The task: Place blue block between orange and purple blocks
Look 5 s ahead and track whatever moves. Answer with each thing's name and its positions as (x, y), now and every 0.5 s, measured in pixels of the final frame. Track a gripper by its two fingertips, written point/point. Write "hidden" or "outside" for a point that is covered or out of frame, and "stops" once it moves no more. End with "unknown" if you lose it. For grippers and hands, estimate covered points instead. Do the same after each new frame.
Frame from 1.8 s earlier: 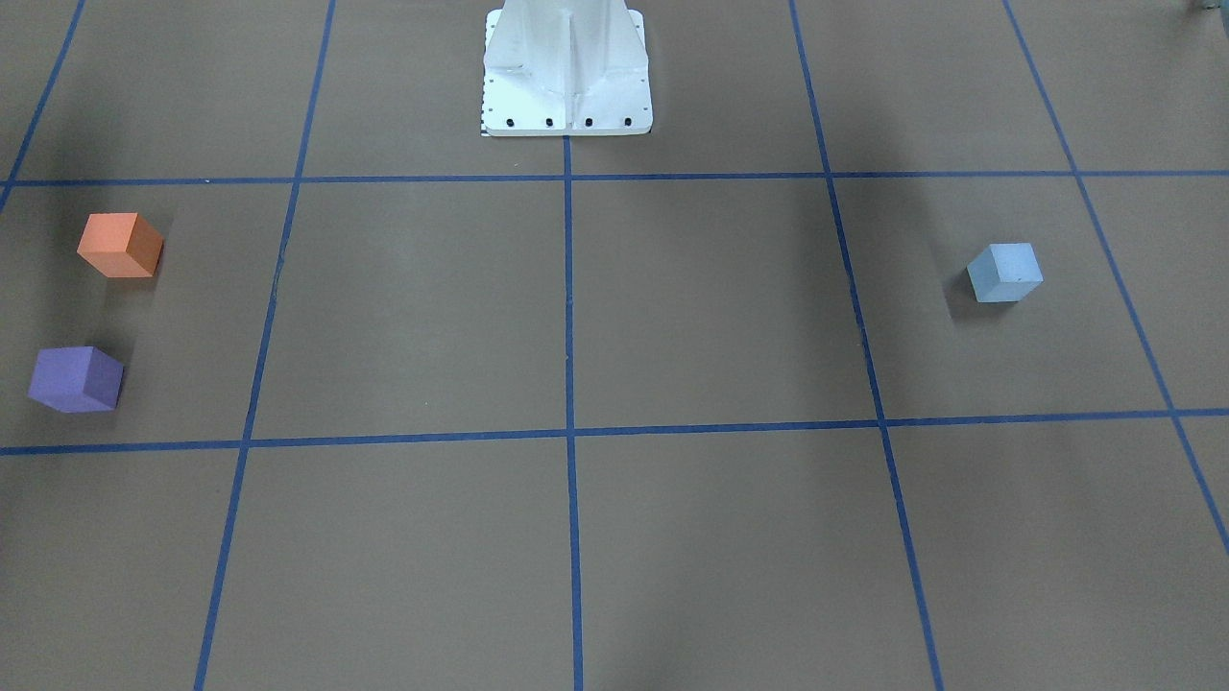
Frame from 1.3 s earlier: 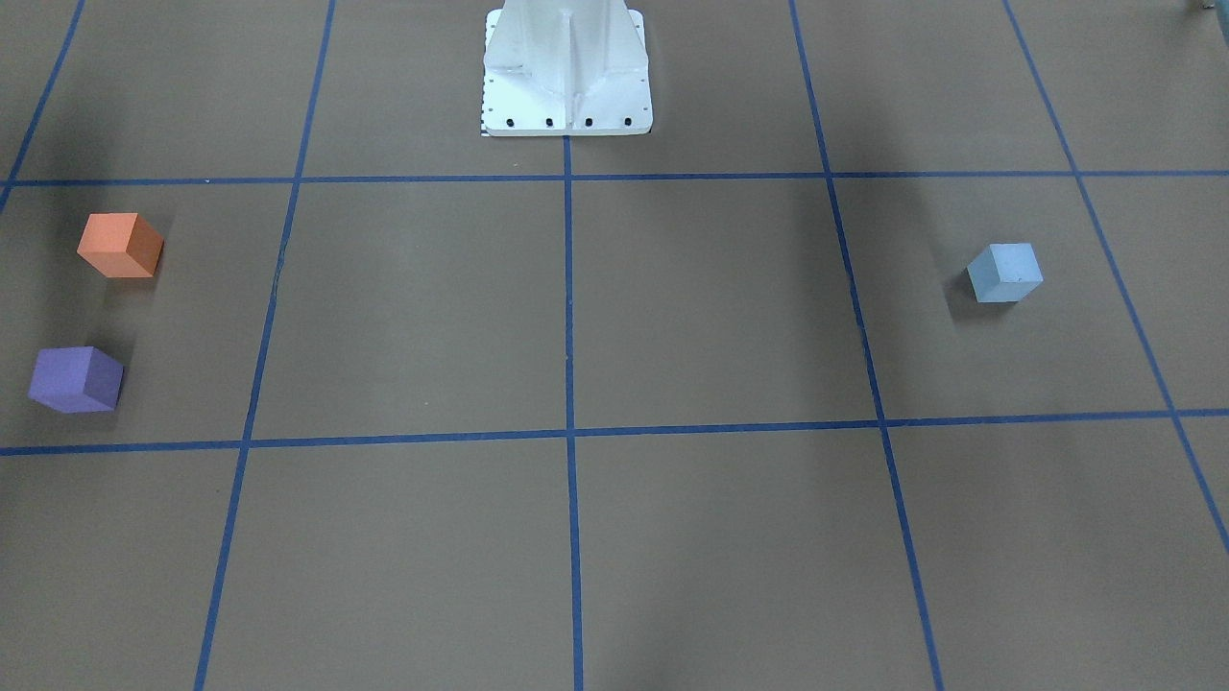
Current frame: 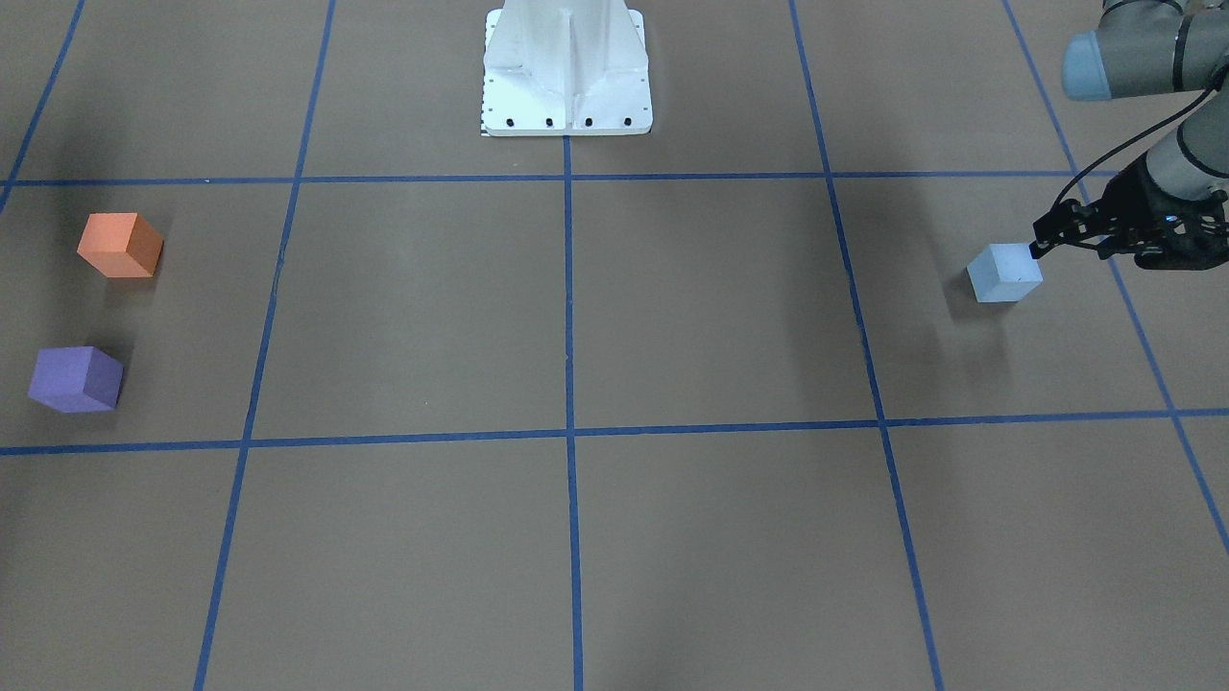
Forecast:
light blue block: (1004, 273) (1004, 273) (1004, 273) (1004, 273) (895, 290) (808, 303) hidden hidden (446, 299) stops
robot's left gripper: (1097, 254)/(1034, 253) (1066, 257)/(1005, 256) (1038, 272)/(978, 268) (1030, 281)/(973, 279) (967, 294)/(928, 293) (753, 310)/(710, 306) (549, 315)/(505, 313) (476, 308)/(434, 307) (477, 312)/(410, 311) (541, 317)/(464, 313) (754, 333)/(677, 325)
robot's right gripper: outside outside outside outside outside outside (8, 259)/outside (24, 259)/outside (36, 260)/outside (163, 287)/(90, 295) (376, 288)/(308, 290)

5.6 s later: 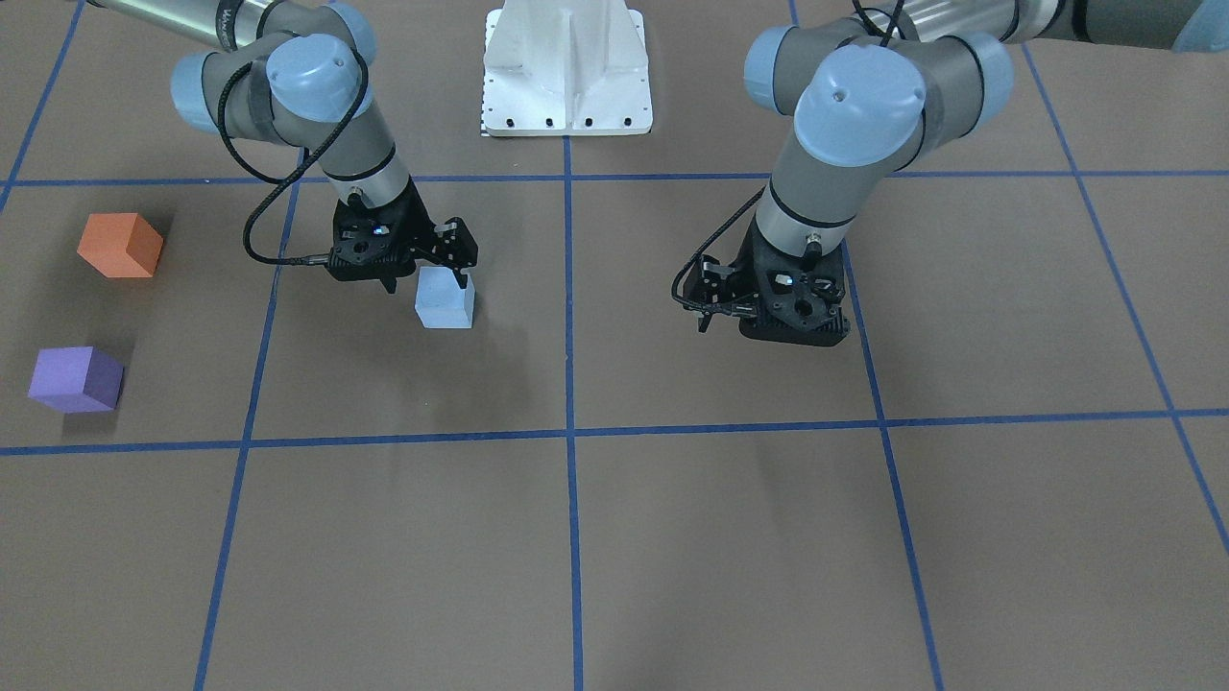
light blue block: (446, 299) (446, 299) (445, 299) (443, 298) (430, 297) (307, 292) (210, 288) (117, 285) (106, 300) stops
robot's right gripper: (463, 287)/(397, 292) (468, 295)/(403, 299) (473, 295)/(407, 299) (475, 300)/(410, 304) (466, 308)/(421, 310) (343, 304)/(298, 305) (193, 297)/(147, 297) (149, 295)/(103, 293) (137, 310)/(93, 308) stops

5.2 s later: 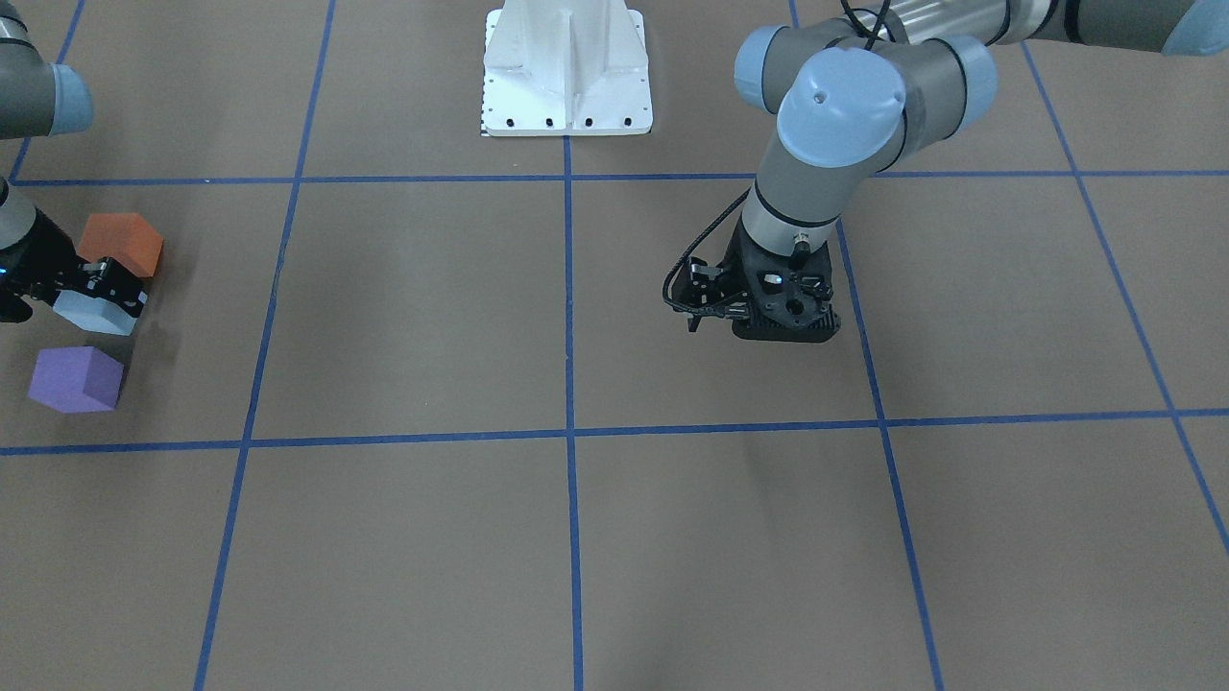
robot's left gripper: (770, 331)/(695, 327) (779, 328)/(701, 324) (982, 327)/(895, 319) outside/(1187, 304) outside outside outside outside outside outside outside
robot's right gripper: (136, 313)/(74, 309) (88, 302)/(17, 301) outside outside outside outside outside outside outside outside outside

